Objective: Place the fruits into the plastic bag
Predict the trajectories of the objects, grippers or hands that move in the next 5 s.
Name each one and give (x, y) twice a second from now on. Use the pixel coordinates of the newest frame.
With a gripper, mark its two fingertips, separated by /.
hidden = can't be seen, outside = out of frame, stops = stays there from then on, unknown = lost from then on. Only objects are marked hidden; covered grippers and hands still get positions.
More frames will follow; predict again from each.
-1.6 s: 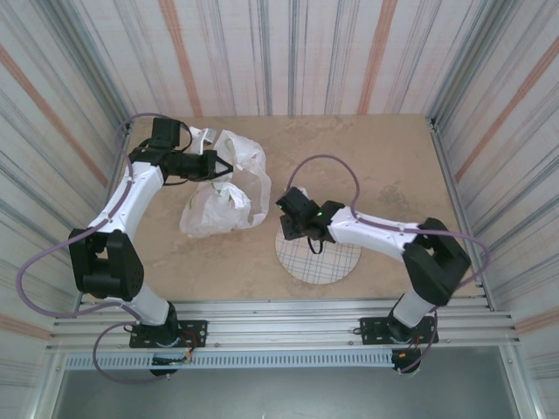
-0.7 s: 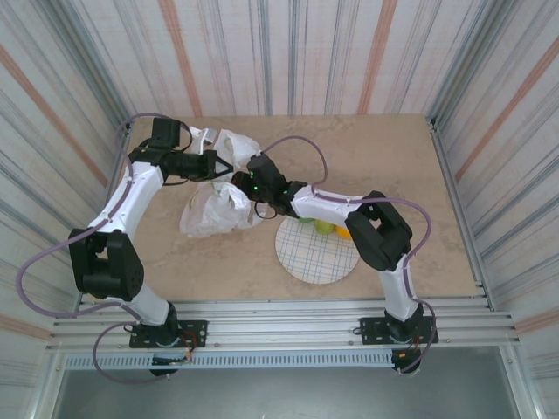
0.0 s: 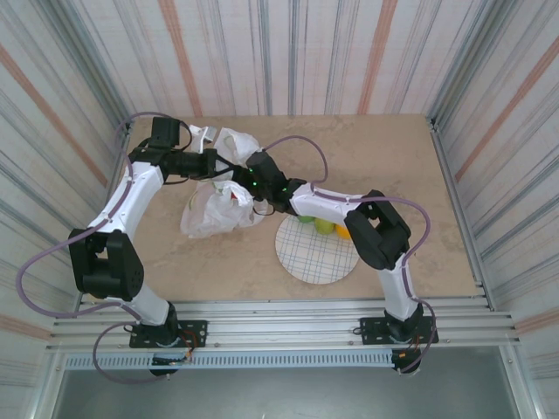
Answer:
green lime: (306, 214) (306, 214) (306, 214) (306, 214) (306, 214) (305, 214) (305, 214) (298, 215) (291, 213) (282, 204) (260, 195)
yellow-green pear: (325, 224) (325, 224) (325, 224) (325, 224) (325, 224) (325, 224) (325, 224) (322, 218) (320, 213) stops
robot's right gripper: (224, 177)/(243, 185) (241, 182)/(261, 187) (292, 194)/(319, 194) (295, 206)/(324, 202) (293, 207)/(315, 204) (294, 208)/(314, 205) (294, 210)/(314, 207) (290, 211)/(307, 209) (283, 212)/(299, 209) (276, 197)/(291, 195) (247, 185)/(260, 187)

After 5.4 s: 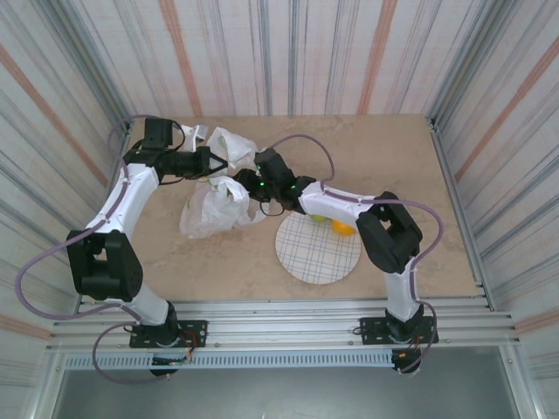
orange: (344, 223) (344, 223) (344, 223) (344, 223) (344, 223) (344, 223) (344, 223) (337, 217) (328, 209) (319, 201) (263, 189)
robot's left gripper: (226, 165)/(226, 165) (226, 163)/(226, 163) (226, 164)/(226, 164) (226, 164)/(226, 164) (240, 170)/(240, 170) stops
robot's right gripper: (231, 183)/(244, 188) (217, 172)/(234, 181) (220, 180)/(240, 186) (252, 175)/(273, 181) (290, 170)/(316, 171) (323, 198)/(352, 196) (331, 221)/(362, 216) (332, 229)/(361, 223) (334, 227)/(357, 221) (326, 209)/(350, 205) (251, 194)/(272, 191)

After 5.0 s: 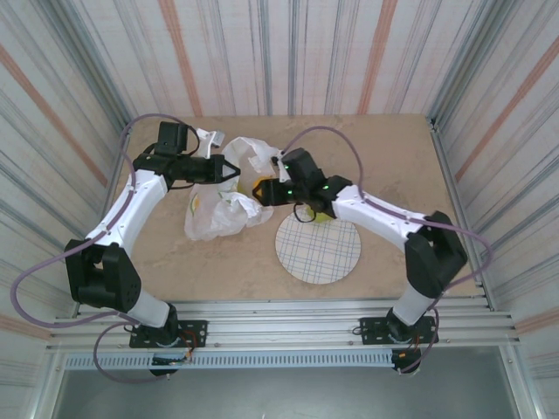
white plastic bag: (231, 189) (230, 187) (229, 186) (227, 186) (227, 186) (228, 186) (228, 185) (231, 180) (239, 191) (242, 196) (243, 196)
orange: (264, 189) (249, 188) hidden (259, 206) (259, 205) (259, 204) (259, 202) (256, 195) (267, 208) (272, 215) (272, 216)
robot's left gripper: (239, 172)/(239, 172) (240, 172)/(240, 172) (240, 171)/(240, 171) (231, 167)/(231, 167) (231, 167)/(231, 167) (231, 167)/(231, 167) (230, 167)/(230, 167) (223, 157)/(223, 157) (224, 154)/(224, 154) (227, 163)/(227, 163) (227, 162)/(227, 162)
robot's right gripper: (255, 193)/(276, 191) (235, 189)/(254, 194) (224, 170)/(245, 179) (232, 175)/(256, 182) (256, 185)/(281, 187) (266, 207)/(281, 208) (270, 197)/(270, 197) (260, 188)/(261, 188) (267, 195)/(267, 195) (278, 213)/(291, 212) (310, 208)/(340, 204)

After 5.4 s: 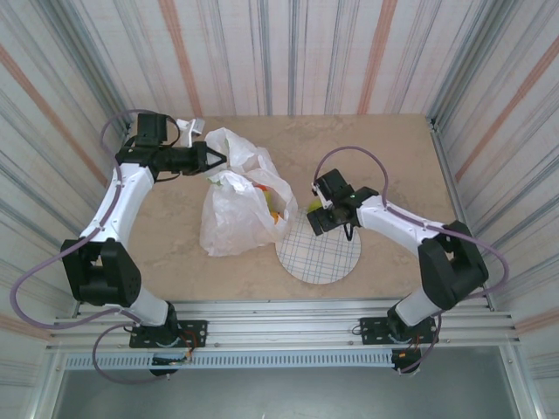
yellow-green pear: (319, 209) hidden (323, 211) (308, 190) (264, 186) (258, 203) stops
robot's left gripper: (225, 160)/(225, 160) (224, 159)/(224, 159) (223, 159)/(223, 159) (223, 159)/(223, 159) (224, 160)/(224, 160) (224, 161)/(224, 161) (224, 161)/(224, 161) (224, 161)/(224, 160) (224, 160)/(224, 160) (184, 162)/(199, 158) (207, 206)/(225, 216)
robot's right gripper: (315, 224)/(341, 211) (311, 219)/(333, 203) (314, 215)/(327, 204) (301, 191)/(316, 182) (251, 194)/(264, 185) (236, 203)/(253, 197) (241, 190)/(263, 183) (266, 180)/(286, 169) (259, 165)/(273, 158) (265, 159)/(265, 159) (267, 159)/(267, 159)

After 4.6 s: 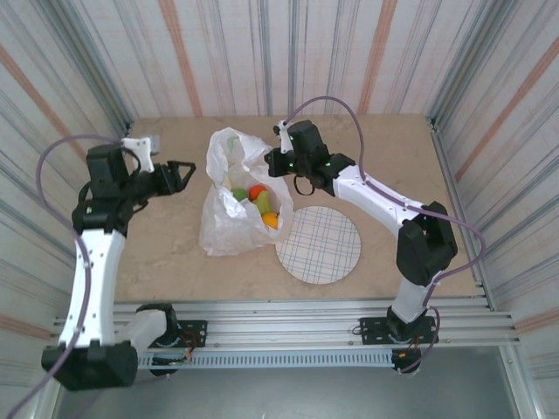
white plastic bag: (245, 194) (246, 192) (246, 191) (248, 174) (253, 159) (262, 165) (265, 160) stops
red fruit: (257, 192) (258, 192) (259, 191) hidden hidden hidden (293, 174) stops
green lime: (239, 196) (241, 196) hidden hidden (272, 156) (276, 164) stops
yellow-green pear: (262, 203) (263, 203) (264, 202) (257, 187) (249, 172) hidden (282, 178) stops
robot's left gripper: (177, 170)/(194, 167) (211, 203)/(230, 214) (232, 188)/(237, 191) (186, 147)/(186, 147) (194, 151)/(194, 151) (204, 152)/(206, 151) (183, 164)/(195, 158) (186, 186)/(212, 178) (165, 192)/(195, 189) (160, 202)/(190, 200) (171, 196)/(200, 196)
robot's right gripper: (266, 159)/(267, 159) (267, 159)/(267, 159) (268, 158)/(268, 158) (284, 125)/(284, 125) (289, 114)/(289, 114) (303, 128)/(308, 129) (324, 120)/(341, 122) (368, 160)/(400, 165) (384, 191)/(414, 198) (375, 196)/(403, 200) (372, 193)/(400, 196)

